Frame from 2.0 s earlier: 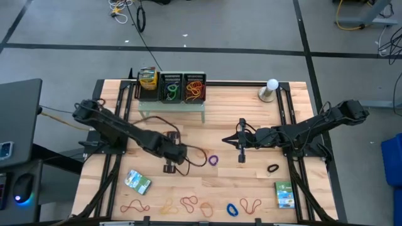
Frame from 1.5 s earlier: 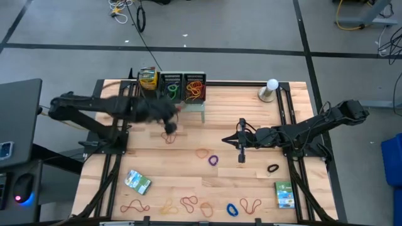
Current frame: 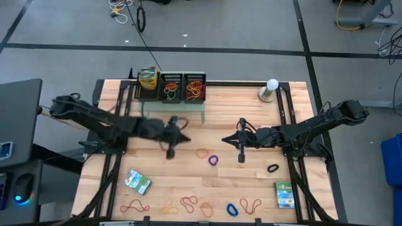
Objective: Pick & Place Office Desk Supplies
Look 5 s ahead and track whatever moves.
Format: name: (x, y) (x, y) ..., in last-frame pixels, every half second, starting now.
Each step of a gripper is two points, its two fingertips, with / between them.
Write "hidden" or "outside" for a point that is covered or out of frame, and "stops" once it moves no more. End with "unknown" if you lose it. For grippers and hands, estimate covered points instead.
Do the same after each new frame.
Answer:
red rubber band: (188, 203) (188, 203) (188, 203) (188, 203) (188, 203) (188, 201) (187, 197) (186, 184) (195, 165) (199, 155) (200, 153)
robot's left gripper: (191, 138)/(191, 138) (191, 164)/(190, 165) (202, 177)/(202, 178) (194, 180)/(194, 181) (182, 192)/(183, 194) (184, 196)/(185, 201) (185, 195)/(185, 196) (185, 174)/(185, 174) (197, 161)/(197, 161) (197, 151)/(197, 151) (197, 149)/(197, 149)
robot's right gripper: (222, 140)/(222, 139) (221, 140)/(221, 139) (222, 143)/(222, 143) (226, 147)/(226, 146) (220, 149)/(220, 149) (219, 149)/(220, 149) (220, 149)/(220, 148) (219, 144)/(219, 144) (212, 150)/(212, 150) (209, 157)/(211, 151) (201, 154)/(203, 147)

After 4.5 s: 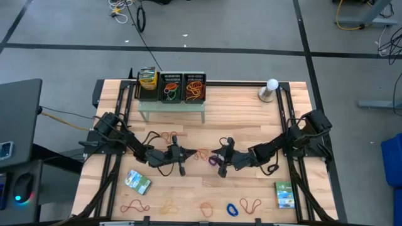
red rubber band: (199, 155) (200, 153) (200, 153) (200, 144) (197, 121) (194, 106) (190, 92) (193, 90) stops
robot's left gripper: (197, 151)/(197, 151) (197, 149)/(197, 149) (197, 149)/(197, 149) (194, 147)/(195, 149) (184, 144)/(184, 146) (184, 146)/(184, 146) (184, 146)/(184, 146) (184, 146)/(184, 146) (184, 147)/(185, 147) (189, 148)/(189, 148) (193, 149)/(193, 149)
robot's right gripper: (209, 157)/(211, 151) (201, 154)/(203, 147) (196, 150)/(197, 147) (197, 148)/(197, 147) (200, 120)/(200, 120) (195, 83)/(195, 82) (194, 84)/(197, 81) (191, 83)/(198, 76) (205, 99)/(205, 98) (224, 128)/(224, 128) (238, 143)/(238, 142)

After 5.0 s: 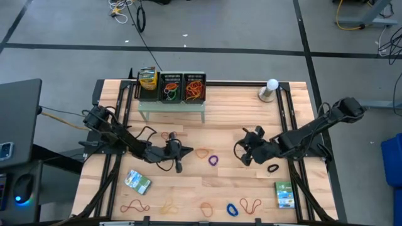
blue hair tie: (232, 210) (232, 210) (232, 210) (232, 210) hidden hidden hidden (219, 156) (218, 155) (218, 153) (217, 151)
robot's left gripper: (193, 149)/(193, 149) (193, 149)/(193, 149) (193, 149)/(193, 149) (193, 149)/(193, 149) (193, 149)/(193, 149) (193, 147)/(193, 147) (194, 149)/(194, 150) (198, 148)/(200, 155) stops
robot's right gripper: (238, 143)/(238, 142) (245, 168)/(246, 166) (239, 203)/(239, 195) (232, 210)/(233, 202) (232, 211)/(233, 204) (237, 201)/(237, 200) (224, 161)/(224, 160) (222, 155)/(223, 154) (224, 153)/(228, 150) (223, 155)/(225, 153) (220, 150)/(220, 149)

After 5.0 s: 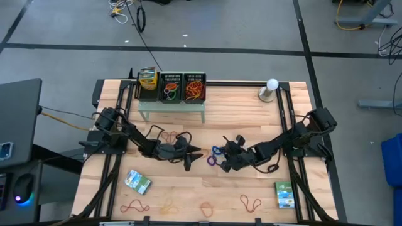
blue hair tie: (217, 151) (210, 148) (209, 146) (204, 138) (182, 110) (172, 93) (172, 96) stops
robot's left gripper: (201, 150)/(203, 155) (206, 144)/(209, 149) (209, 145)/(209, 146) (204, 137)/(204, 138) (179, 106)/(180, 106) (170, 87)/(173, 89) (169, 84)/(174, 90) (181, 128)/(181, 130) (184, 141)/(184, 142) (188, 141)/(188, 142) (188, 141)/(188, 142)
robot's right gripper: (220, 150)/(220, 149) (214, 147)/(214, 146) (213, 146)/(214, 145) (212, 148)/(216, 142) (214, 148)/(214, 147) (214, 148)/(214, 147) (214, 147)/(214, 147) (213, 145)/(214, 144) (211, 146)/(212, 144) (214, 154)/(217, 148) (210, 152)/(216, 144)

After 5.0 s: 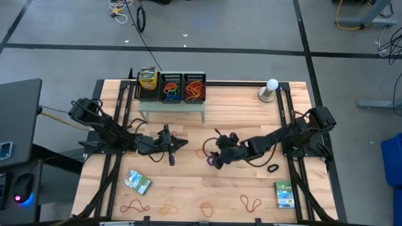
orange rubber band: (202, 153) (202, 153) (202, 153) (202, 153) (202, 152) (200, 147) (194, 122) (187, 92) (189, 89) (193, 89) (194, 88)
robot's right gripper: (210, 152)/(216, 144) (208, 150)/(213, 144) (205, 150)/(209, 144) (207, 150)/(209, 146) (206, 153)/(208, 149) (206, 150)/(206, 150) (201, 131)/(201, 130) (194, 83)/(194, 83) (194, 80)/(195, 79) (196, 81)/(200, 76) (204, 112)/(204, 112)

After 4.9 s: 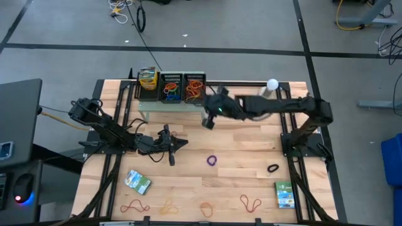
robot's left gripper: (188, 141)/(188, 142) (188, 141)/(188, 142) (188, 141)/(188, 142) (188, 141)/(188, 142) (191, 138)/(191, 139) (201, 139)/(201, 140) (195, 158)/(195, 158) (175, 145)/(177, 149) (170, 142)/(171, 148) (170, 141)/(171, 146) (169, 143)/(169, 144)
robot's right gripper: (203, 104)/(203, 104) (220, 139)/(220, 139) (224, 153)/(224, 152) stops

